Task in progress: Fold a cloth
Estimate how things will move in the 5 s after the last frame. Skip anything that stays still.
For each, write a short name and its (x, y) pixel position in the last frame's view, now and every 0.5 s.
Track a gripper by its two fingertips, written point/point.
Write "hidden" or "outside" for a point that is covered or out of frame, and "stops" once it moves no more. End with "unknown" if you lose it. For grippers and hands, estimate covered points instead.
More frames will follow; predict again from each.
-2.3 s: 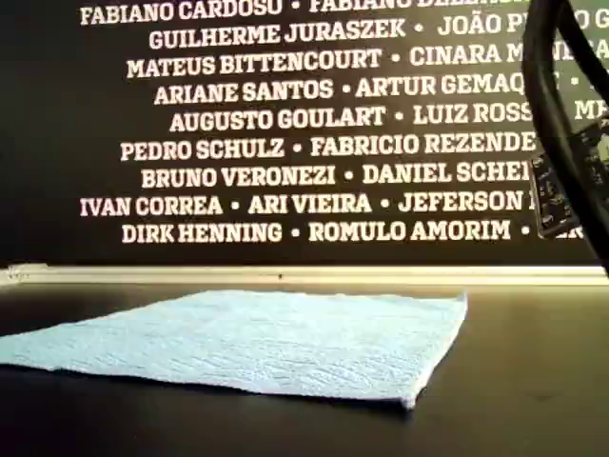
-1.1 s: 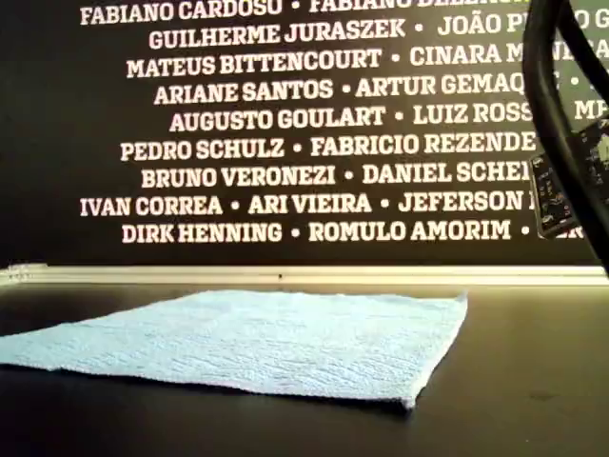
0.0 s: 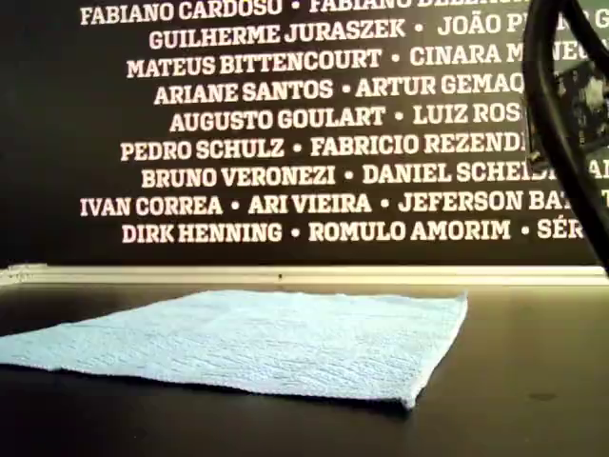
right gripper: outside (473, 226)/(465, 213) (428, 254)/(421, 233) (395, 288)/(390, 262) (362, 326)/(352, 291) (386, 390)/(364, 344) (409, 412)/(380, 365) (394, 399)/(366, 354) (388, 396)/(361, 352) (387, 394)/(376, 377) (396, 382)/(390, 374)

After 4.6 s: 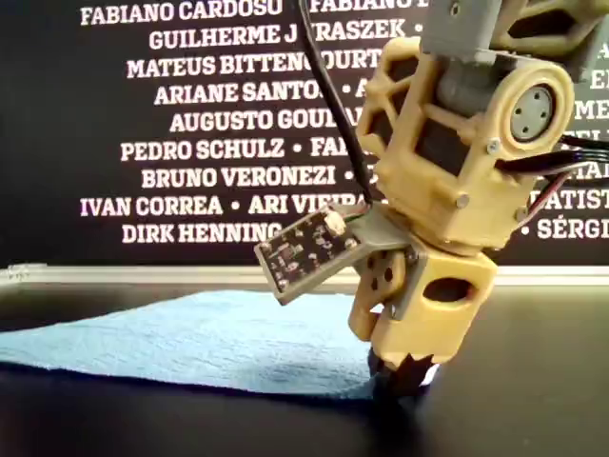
light blue cloth: (263, 339) (262, 338) (249, 336) (257, 327) (264, 318) (271, 309) (275, 303) (280, 295) (288, 289) (285, 291) (285, 297)
left gripper: outside outside outside outside outside (67, 291)/(73, 285) (103, 275)/(109, 269) (136, 262)/(140, 257) (149, 262)/(154, 257) (149, 269)/(154, 264) (154, 279)/(159, 274)
right gripper: (386, 393)/(380, 383) (399, 379)/(392, 371) (444, 368)/(439, 360) (442, 323)/(436, 316) (439, 279)/(434, 273) (436, 234)/(431, 229) (428, 227)/(423, 223) (424, 224)/(420, 220) (433, 231)/(428, 227) (422, 234)/(417, 230) (425, 253)/(420, 249)

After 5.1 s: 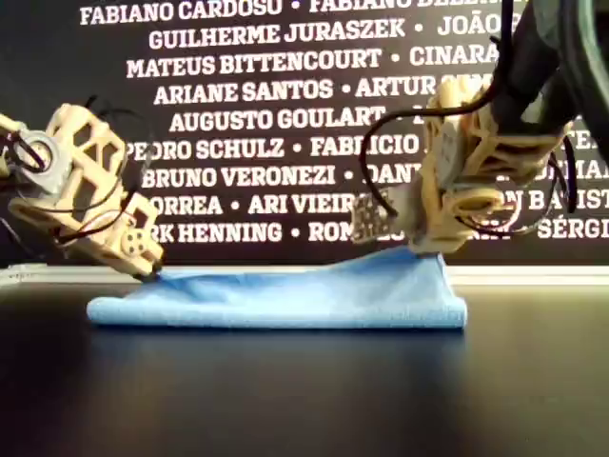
light blue cloth: (285, 298) (282, 304) (279, 309) stops
left gripper: (155, 281)/(160, 276) (156, 259)/(165, 246) (157, 238)/(169, 215) outside outside outside outside (16, 311)/(34, 282) (38, 329)/(71, 267) (78, 333)/(102, 276) (92, 331)/(115, 274)
right gripper: (425, 257)/(421, 252) (436, 211)/(431, 201) (446, 166)/(441, 150) (517, 49)/(510, 39) (563, 129)/(557, 121) (558, 127)/(552, 119) (554, 250)/(548, 242) (499, 324)/(492, 299) (475, 331)/(464, 283) (466, 327)/(456, 282) (462, 327)/(451, 284)

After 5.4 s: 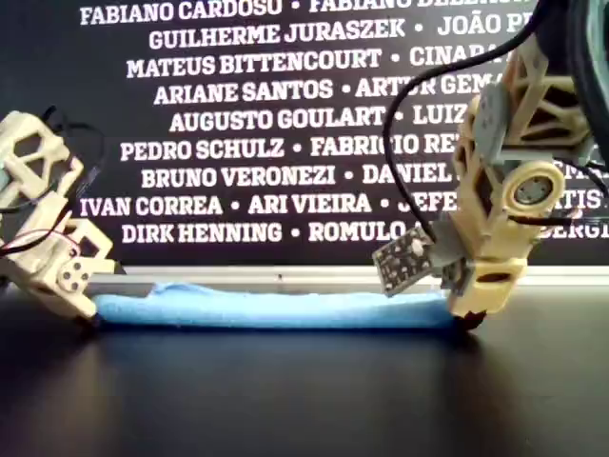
light blue cloth: (279, 309) (279, 309) (281, 310) (279, 308) (273, 298) (258, 306) (242, 322) (235, 339) (234, 344) stops
left gripper: (103, 328)/(126, 273) (103, 328)/(125, 295) (108, 328)/(113, 322) (104, 323)/(109, 316) (81, 296)/(87, 289) (40, 303)/(47, 295) outside outside outside outside outside
right gripper: (458, 328)/(447, 286) (458, 328)/(443, 296) (458, 328)/(453, 320) (459, 323)/(454, 314) (465, 293)/(460, 285) (477, 296)/(472, 289) (495, 316)/(489, 308) (509, 326)/(503, 318) (509, 328)/(496, 304) (511, 329)/(495, 299) (514, 263)/(504, 247)

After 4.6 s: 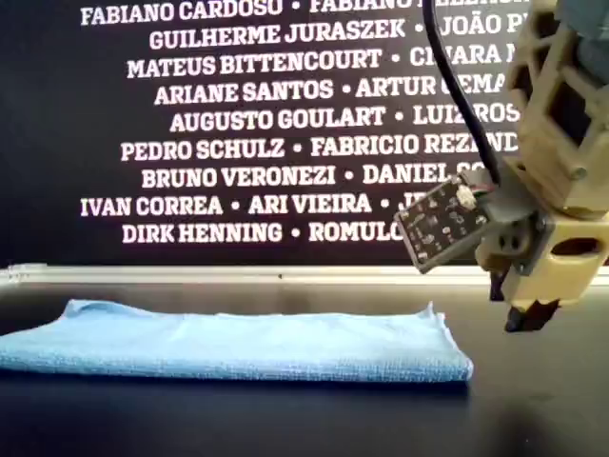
light blue cloth: (234, 345) (234, 345) (234, 345) (234, 345) (234, 345) (234, 345) (234, 344) (234, 344) (239, 345) (249, 347) (243, 342)
right gripper: (511, 329)/(495, 299) (514, 247)/(507, 234) (535, 232)/(529, 222) (539, 200)/(532, 191) (493, 282)/(479, 244) (480, 369)/(462, 320) (466, 379)/(444, 333) (449, 379)/(426, 339) (457, 378)/(447, 363) (481, 369)/(474, 358) (435, 336)/(428, 327)

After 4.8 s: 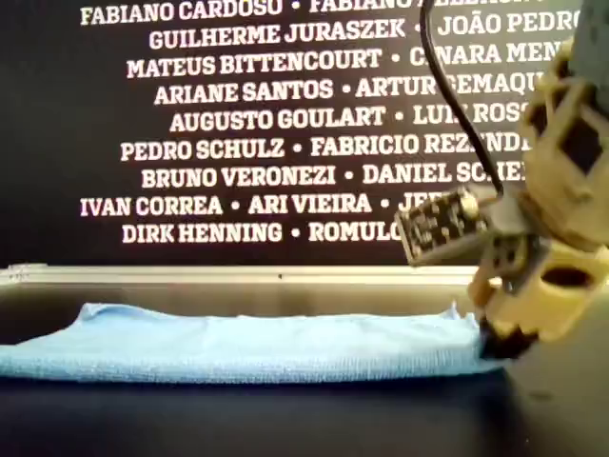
light blue cloth: (255, 347) (225, 334) (194, 322) (164, 316) (138, 322) (128, 334) (129, 337) stops
right gripper: (489, 358)/(482, 348) (354, 304)/(347, 295) (218, 250)/(212, 242) (110, 221)/(105, 213) (49, 241)/(44, 233) (19, 296)/(12, 287) (21, 308)/(8, 297) (95, 283)/(79, 269) (408, 178)/(398, 164) outside outside

